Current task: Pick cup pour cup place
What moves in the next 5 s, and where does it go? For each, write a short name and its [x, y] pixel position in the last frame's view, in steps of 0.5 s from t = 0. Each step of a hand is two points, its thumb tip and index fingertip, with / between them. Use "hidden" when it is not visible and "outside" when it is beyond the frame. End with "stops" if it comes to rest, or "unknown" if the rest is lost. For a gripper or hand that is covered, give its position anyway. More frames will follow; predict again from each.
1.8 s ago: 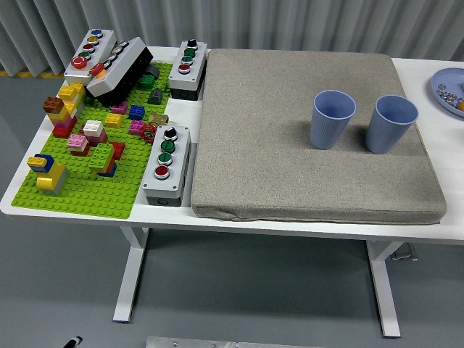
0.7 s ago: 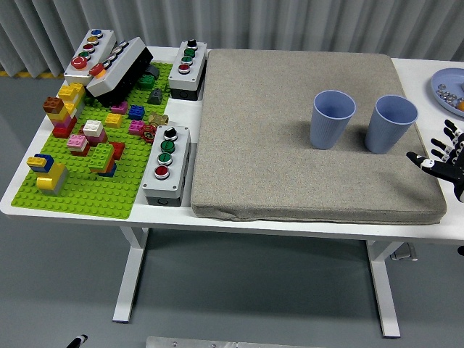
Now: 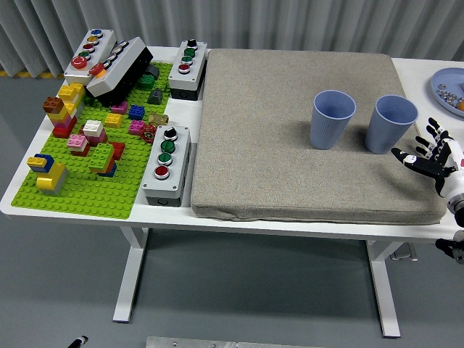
blue plastic cup: [391, 123] [391, 123] [391, 123] [390, 123] [390, 123] [388, 123] [387, 123] [390, 121] [393, 108] [389, 91] [385, 83]
right robot hand: [394, 151]/[431, 120] [386, 144]/[422, 113] [381, 140]/[416, 108] [376, 137]/[410, 106] [370, 134]/[404, 105] [367, 131]/[401, 104] [367, 129]/[397, 105] [371, 125]/[398, 103] [374, 116]/[401, 90] [371, 106]/[396, 72] [372, 104]/[389, 63]

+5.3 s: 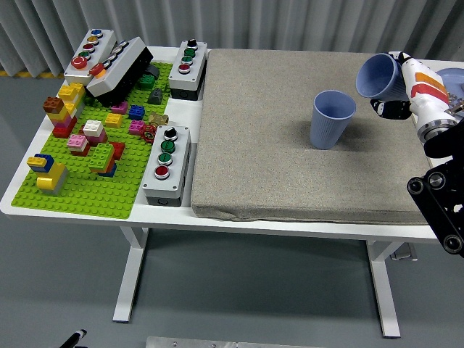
blue plastic cup: [383, 79] [375, 82] [372, 83] [370, 81] [368, 80] [368, 80] [368, 80] [368, 75] [368, 75] [368, 78] [371, 74]
right robot hand: [373, 102]/[384, 57] [365, 107]/[370, 59] [363, 107]/[366, 59] [362, 104]/[362, 57] [361, 104]/[359, 57] [361, 104]/[359, 57] [362, 103]/[358, 56] [368, 98]/[355, 52] [367, 99]/[355, 54] [366, 101]/[355, 56] [364, 98]/[367, 50]

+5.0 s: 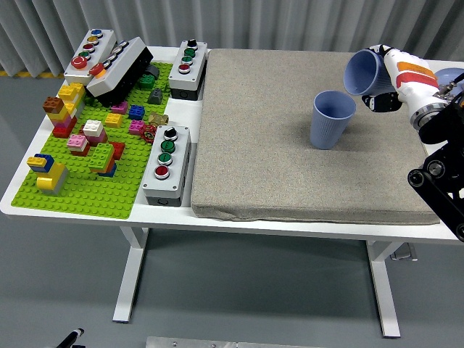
blue plastic cup: [371, 74] [381, 70] [394, 70] [402, 83] [405, 104] [402, 114] [403, 121] [401, 121] [396, 124] stops
right robot hand: [364, 98]/[367, 50] [365, 90]/[384, 47] [374, 82]/[403, 49] [381, 91]/[411, 64] [384, 109]/[413, 86] [382, 120]/[410, 96] [383, 126]/[412, 104] [381, 126]/[410, 104] [377, 130]/[406, 104] [376, 128]/[410, 99] [376, 129]/[407, 99]

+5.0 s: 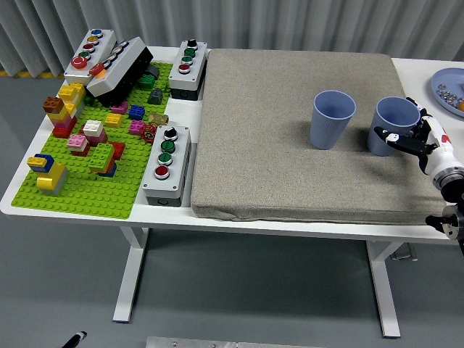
right robot hand: [376, 129]/[407, 99] [384, 138]/[419, 109] [398, 141]/[431, 110] [426, 94]/[455, 77] outside outside outside outside outside outside outside

